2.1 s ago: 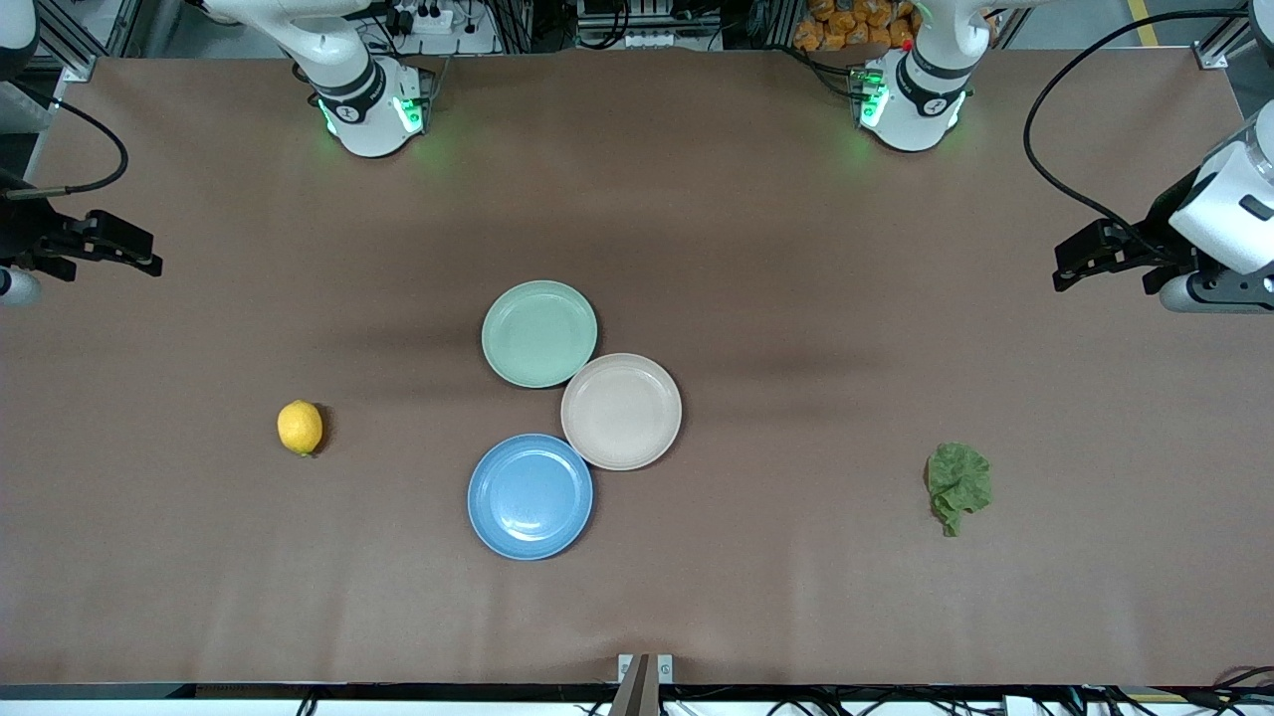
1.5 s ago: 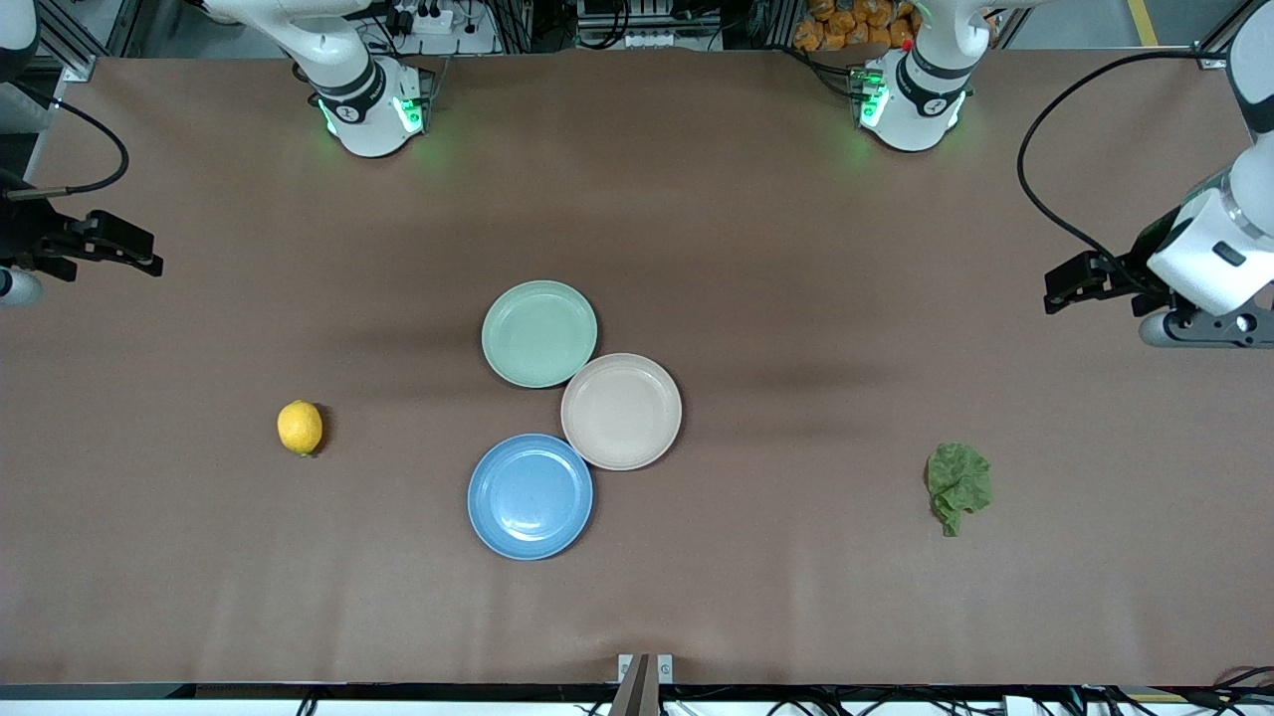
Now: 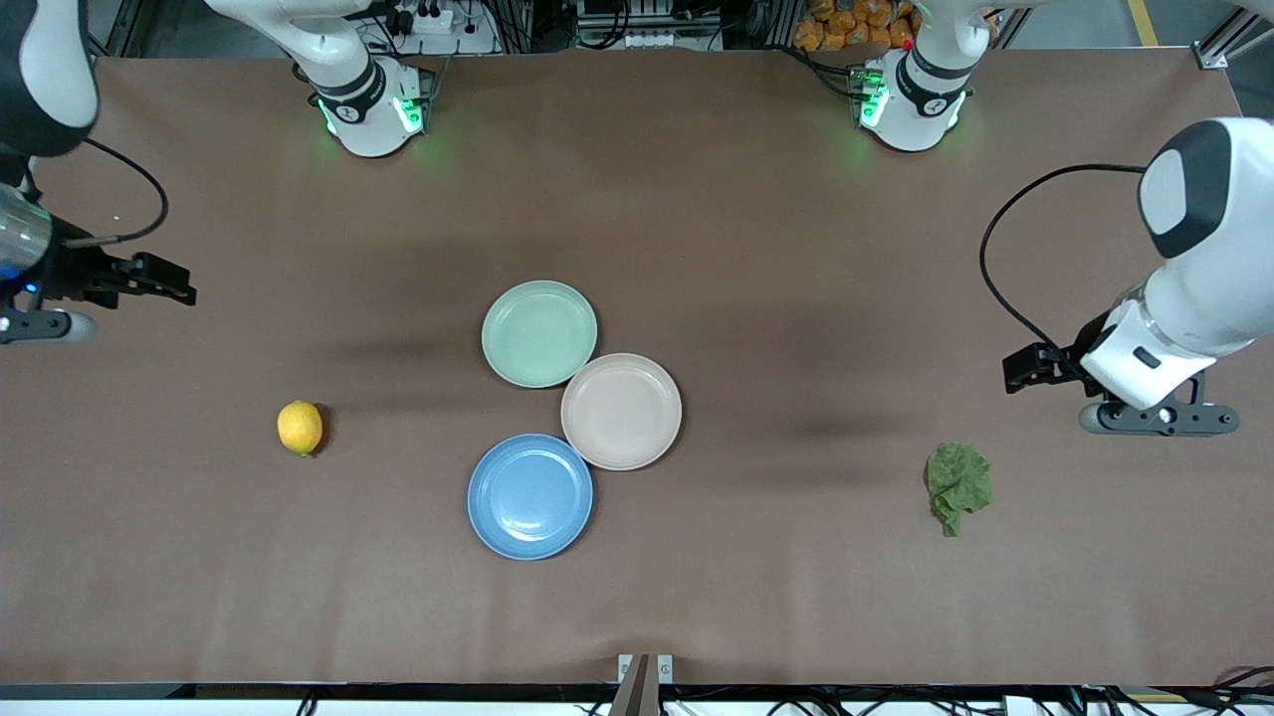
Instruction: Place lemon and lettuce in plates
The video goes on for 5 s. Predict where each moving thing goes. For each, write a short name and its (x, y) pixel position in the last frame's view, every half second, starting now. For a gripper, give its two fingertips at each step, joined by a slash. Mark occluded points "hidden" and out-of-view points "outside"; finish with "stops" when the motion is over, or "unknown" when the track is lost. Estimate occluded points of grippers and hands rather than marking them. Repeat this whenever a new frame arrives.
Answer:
robot's left gripper: (1009, 388)/(1081, 390) (988, 404)/(1056, 406) (973, 420)/(1037, 421) (968, 424)/(1032, 426) (952, 438)/(1014, 440) (952, 453)/(1010, 453) (953, 468)/(1011, 467) (950, 490)/(1006, 486) (928, 494)/(981, 491) stops
robot's right gripper: (121, 302)/(192, 298) (160, 325)/(226, 322) (195, 357)/(256, 354) (222, 378)/(280, 375) (246, 399)/(301, 395) (259, 410)/(313, 407) (278, 415)/(328, 414) (285, 419)/(335, 418) (291, 421)/(333, 420) (297, 424)/(330, 424) (298, 434)/(332, 433)

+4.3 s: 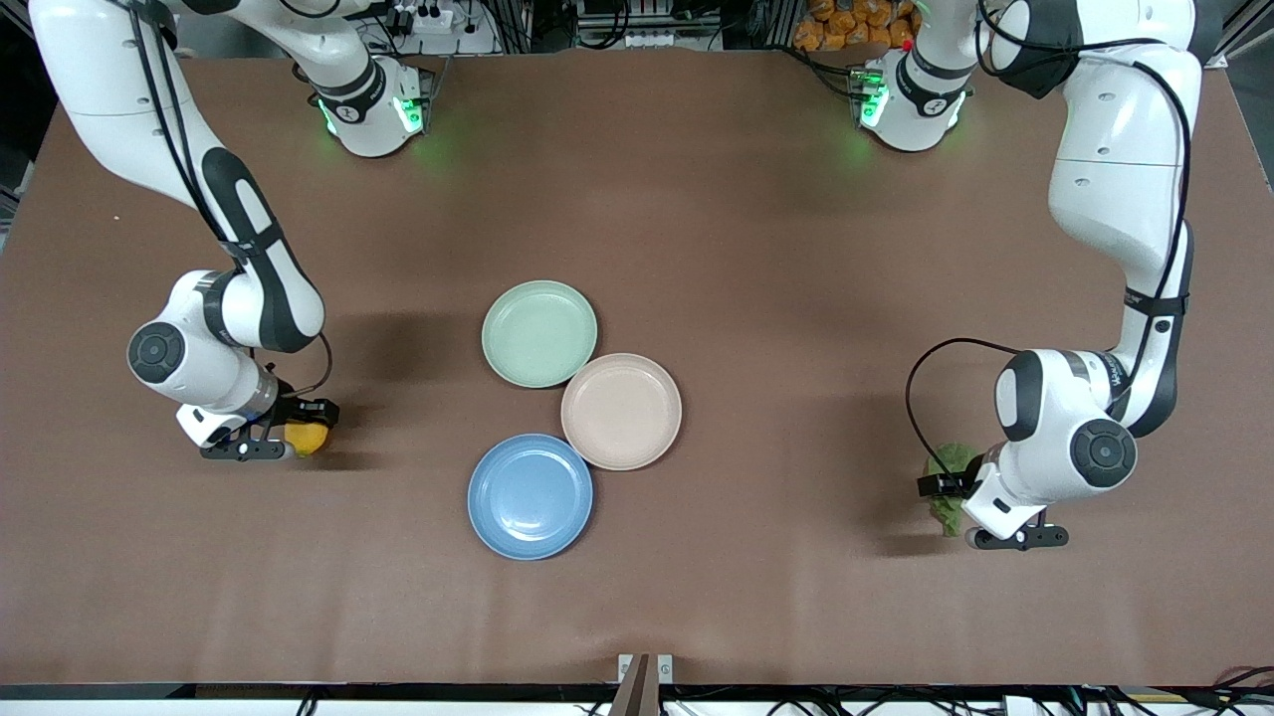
yellow lemon: (305, 430) (305, 438) (320, 446) (350, 453) (403, 454) (476, 458) (508, 466) (526, 476) stops
green lettuce leaf: (955, 485) (955, 485) (955, 486) (956, 488) (957, 492) (954, 501) (943, 499) (923, 493) (886, 483) (842, 471) (800, 457)
robot's left gripper: (925, 492)/(979, 489) (924, 491)/(978, 488) (921, 488)/(974, 485) (932, 491)/(959, 489) (947, 496)/(950, 496) (946, 504)/(949, 504) (941, 502)/(943, 502) (914, 494)/(917, 494) (878, 484)/(881, 484) (836, 471)/(838, 471) (793, 455)/(795, 454)
robot's right gripper: (297, 423)/(330, 423) (296, 431)/(329, 430) (311, 440)/(346, 437) (337, 448)/(373, 444) (395, 446)/(432, 443) (468, 450)/(504, 448) (499, 458)/(535, 457) (515, 472)/(550, 471) (511, 473)/(553, 472) (500, 471)/(551, 472) (483, 461)/(535, 467)

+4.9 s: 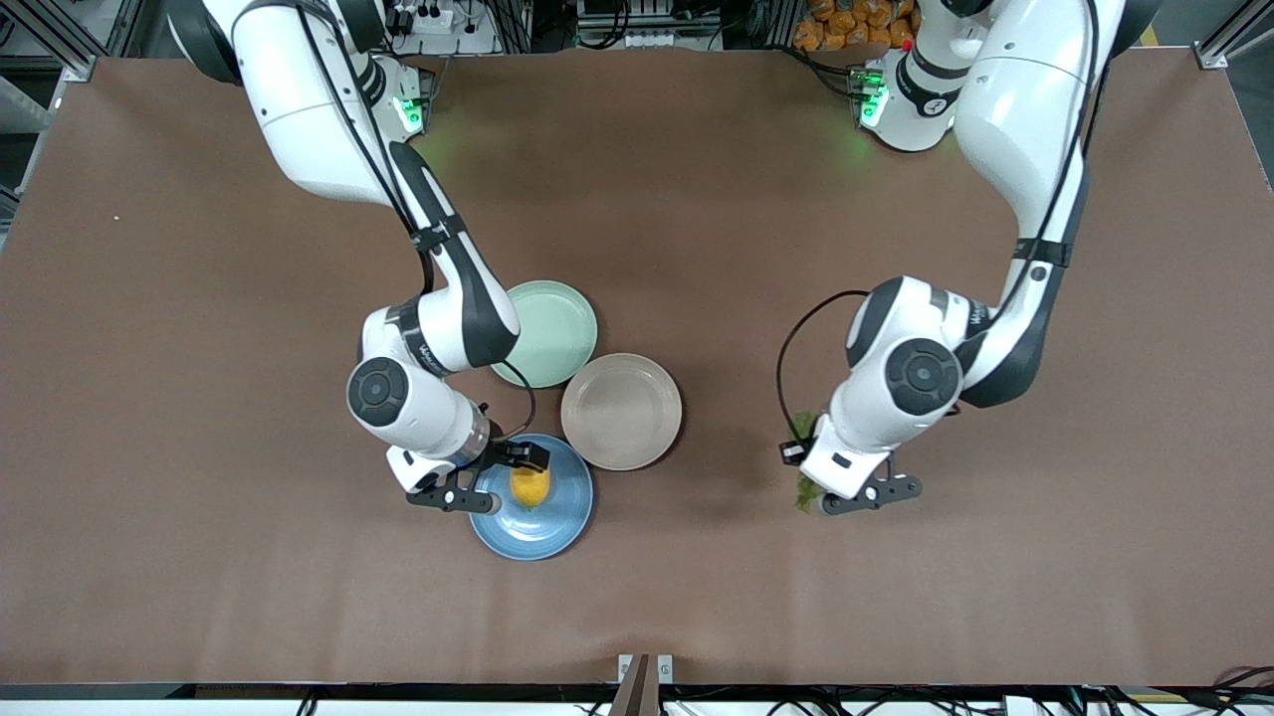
green lettuce leaf: (812, 461) (763, 442) (716, 420) (675, 404) (638, 402) (622, 405) stops
robot's left gripper: (806, 460)/(809, 460) (758, 439)/(760, 438) (712, 413)/(714, 412) (676, 398)/(678, 397) (637, 392)/(639, 392) (611, 388)/(623, 385) (603, 401)/(650, 389) (674, 445)/(727, 430) (784, 472)/(837, 452) (855, 461)/(909, 440) (883, 417)/(938, 402)
robot's right gripper: (488, 461)/(540, 466) (438, 457)/(490, 465) (376, 426)/(428, 427) (334, 407)/(387, 405) (295, 387)/(349, 381) (254, 360)/(311, 353) (218, 329)/(278, 321) (177, 313)/(243, 303) (112, 294)/(187, 285) (81, 283)/(159, 275) (82, 287)/(160, 279)

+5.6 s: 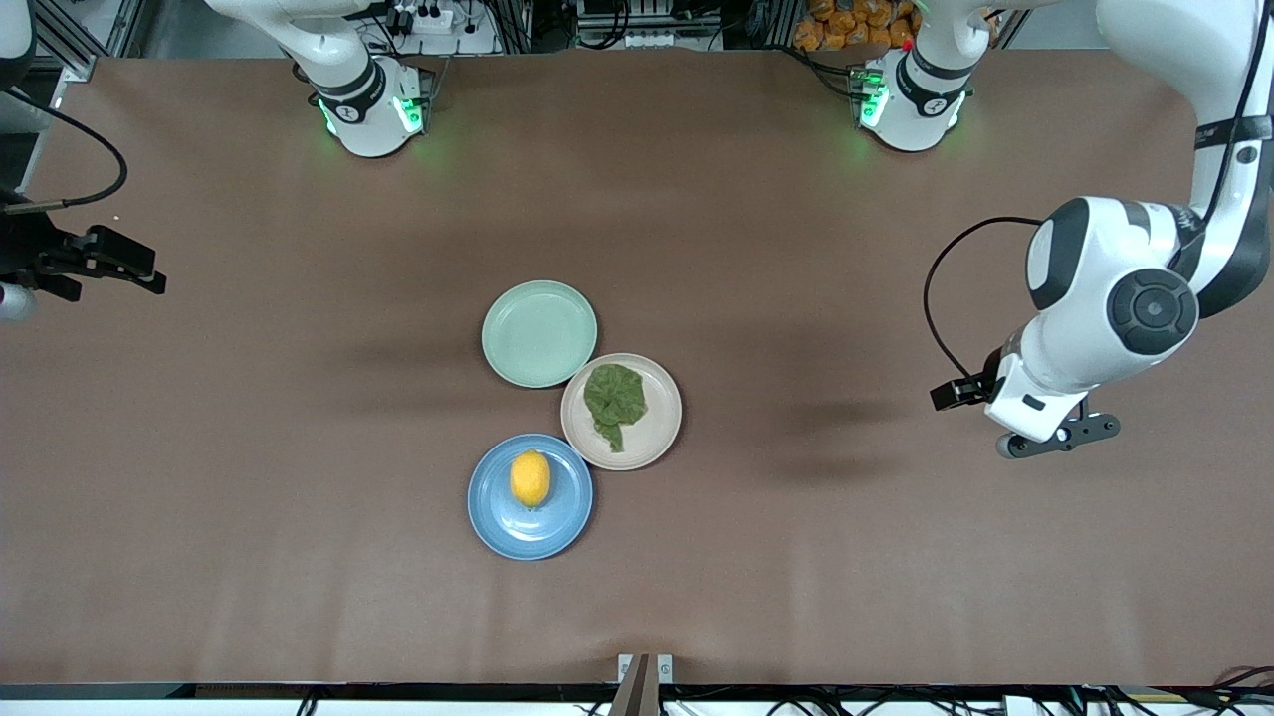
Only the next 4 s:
robot's left gripper: (942, 404)/(1003, 389) (957, 390)/(1023, 380) (977, 376)/(1051, 376) (998, 337)/(1077, 337) (1010, 291)/(1092, 295) (1015, 267)/(1098, 271) (1018, 258)/(1101, 262) (1023, 260)/(1106, 264) (1025, 266)/(1107, 269)

